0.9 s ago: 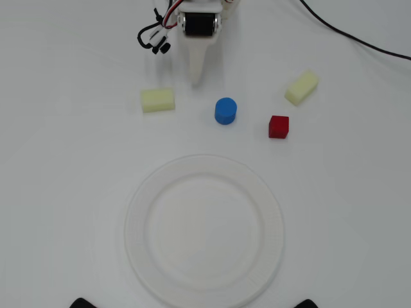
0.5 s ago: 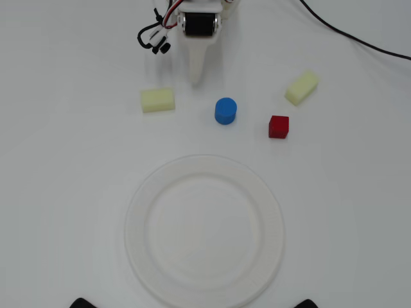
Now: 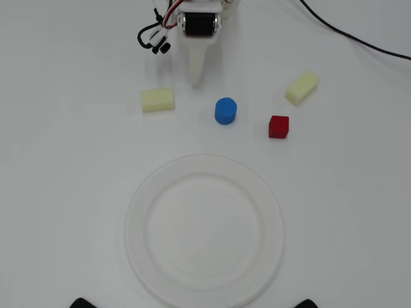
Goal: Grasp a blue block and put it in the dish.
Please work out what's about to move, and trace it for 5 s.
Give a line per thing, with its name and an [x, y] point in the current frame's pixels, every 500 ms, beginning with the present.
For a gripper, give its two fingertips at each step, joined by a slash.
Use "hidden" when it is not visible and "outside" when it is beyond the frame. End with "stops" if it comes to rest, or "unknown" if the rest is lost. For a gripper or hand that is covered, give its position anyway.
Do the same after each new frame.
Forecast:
blue cylinder block: [225, 111] [225, 111] [225, 111] [225, 111] [225, 111] [225, 111] [225, 111] [225, 111] [217, 115] [191, 151] [183, 176]
white robot gripper: [195, 83]/[195, 80] [195, 83]/[195, 80] [195, 83]/[195, 80] [196, 81]/[196, 79] [198, 79]/[197, 78] [206, 84]/[205, 84] [229, 113]/[222, 101] [231, 127]/[224, 112] [219, 131]/[215, 118] [192, 167]/[191, 151] [185, 192]/[184, 175]

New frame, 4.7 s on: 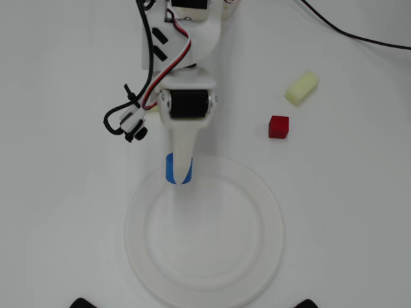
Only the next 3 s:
blue cylinder block: [179, 168] [185, 182] [192, 195] [196, 203] stops
white robot gripper: [179, 184]/[180, 167] [188, 198]/[187, 181] [197, 212]/[193, 194] [201, 197]/[195, 176] [197, 137]/[192, 112] [199, 98]/[193, 78] [209, 99]/[196, 79]

